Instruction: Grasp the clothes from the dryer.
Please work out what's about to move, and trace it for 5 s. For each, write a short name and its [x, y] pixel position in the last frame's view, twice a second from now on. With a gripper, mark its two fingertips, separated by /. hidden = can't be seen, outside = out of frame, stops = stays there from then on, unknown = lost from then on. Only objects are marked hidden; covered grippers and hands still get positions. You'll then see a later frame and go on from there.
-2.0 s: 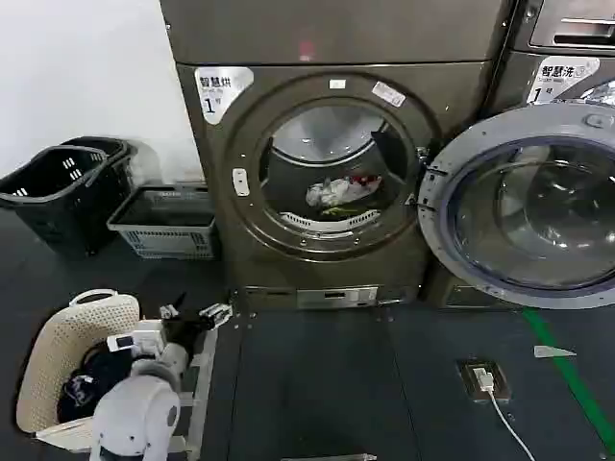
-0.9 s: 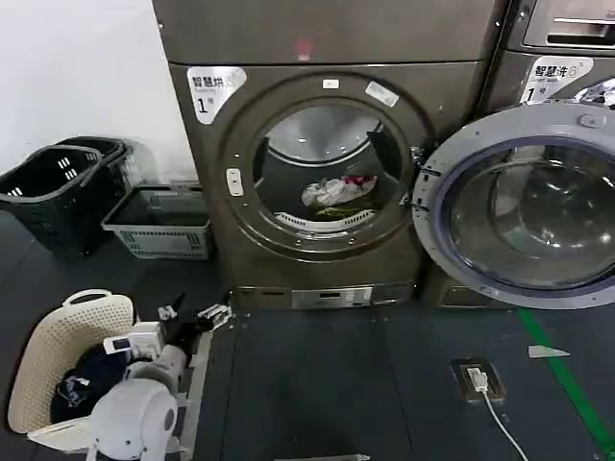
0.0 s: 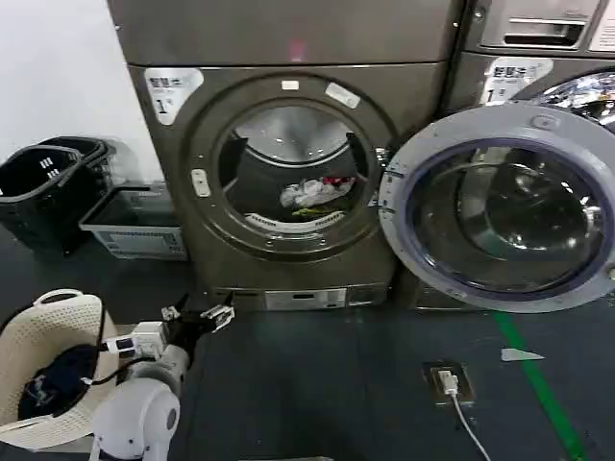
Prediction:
olive green garment: [321, 210] [309, 210] [295, 210] [280, 212] [281, 214] [282, 217] [283, 223] [283, 229] [283, 236] [282, 245] [282, 255]
left gripper: [187, 293]/[233, 292] [186, 293]/[233, 292] [188, 294]/[234, 292] [190, 293]/[235, 291] [192, 293]/[237, 292] [195, 293]/[239, 293] [195, 293]/[239, 293] [197, 293]/[241, 293] [200, 290]/[244, 292] stops

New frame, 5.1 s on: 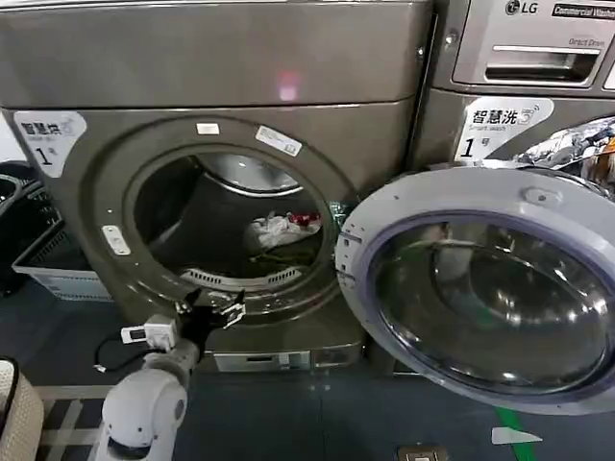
olive green garment: [283, 256] [283, 269] [283, 281] [283, 291] [283, 301] [281, 307] stops
left gripper: [201, 288]/[244, 290] [199, 289]/[242, 291] [198, 289]/[241, 291] [200, 290]/[243, 292] [201, 290]/[244, 293] [204, 289]/[247, 292] [210, 284]/[251, 291] [216, 278]/[254, 292] [230, 269]/[258, 296] [252, 266]/[261, 305] [266, 273]/[261, 310]

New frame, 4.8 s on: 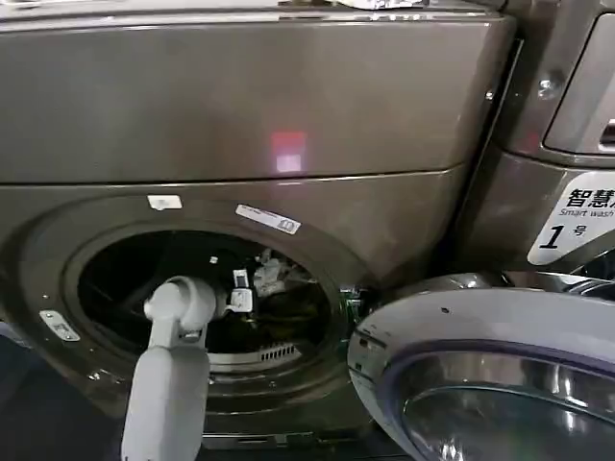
olive green garment: [280, 308] [280, 308] [280, 308] [282, 309] [285, 310] [285, 310] [285, 309] [279, 302] [270, 289] [260, 277] [252, 271]
left gripper: [263, 272]/[260, 310] [271, 274]/[263, 311] [276, 277]/[266, 312] [279, 281]/[270, 313] [279, 285]/[273, 312] [274, 289]/[272, 308] [270, 292]/[271, 303] [262, 284]/[264, 291] [251, 267]/[255, 273] [241, 251]/[246, 255] [233, 242]/[239, 246]

